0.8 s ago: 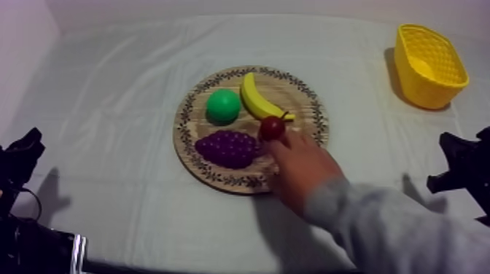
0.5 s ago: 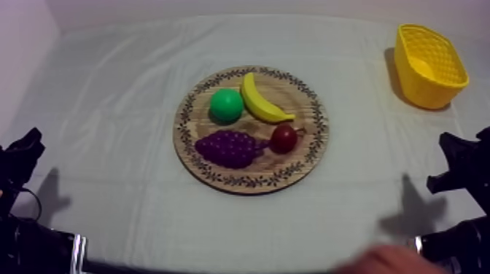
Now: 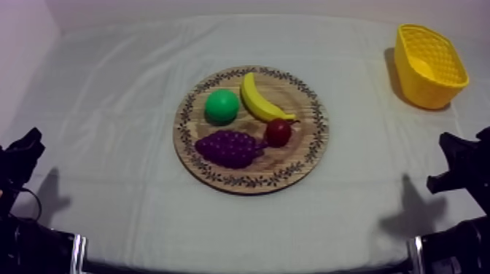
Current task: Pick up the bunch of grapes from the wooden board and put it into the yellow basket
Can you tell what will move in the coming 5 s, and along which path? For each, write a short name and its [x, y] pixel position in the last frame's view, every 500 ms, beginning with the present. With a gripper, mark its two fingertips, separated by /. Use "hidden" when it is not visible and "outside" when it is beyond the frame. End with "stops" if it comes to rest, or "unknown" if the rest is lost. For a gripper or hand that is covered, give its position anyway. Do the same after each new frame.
red cherry: [279, 132] [282, 138] [282, 137] [286, 139] [285, 140] [285, 141] stops
robot's right gripper: [452, 143]/[452, 143] [452, 143]/[452, 143] [452, 143]/[452, 143] [454, 128]/[454, 128] [454, 52]/[455, 52] [394, 17]/[395, 16] [321, 72]/[322, 69] [271, 117]/[281, 78] [249, 141]/[263, 93] [239, 155]/[252, 113] [238, 156]/[249, 122]

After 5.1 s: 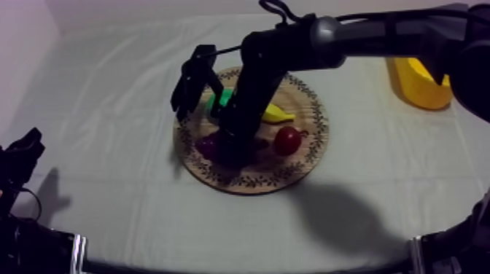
purple bunch of grapes: [230, 148] [253, 107] [317, 42] [394, 9] [428, 27] [423, 73] stops
robot's right gripper: [238, 155]/[248, 123] [256, 136]/[267, 104] [321, 38]/[343, 16] [398, 7]/[423, 1] [421, 32]/[446, 32] [423, 34]/[457, 34] [438, 27]/[460, 27] [462, 62]/[464, 62] [452, 131]/[452, 130] [452, 143]/[452, 143] [452, 143]/[452, 143]

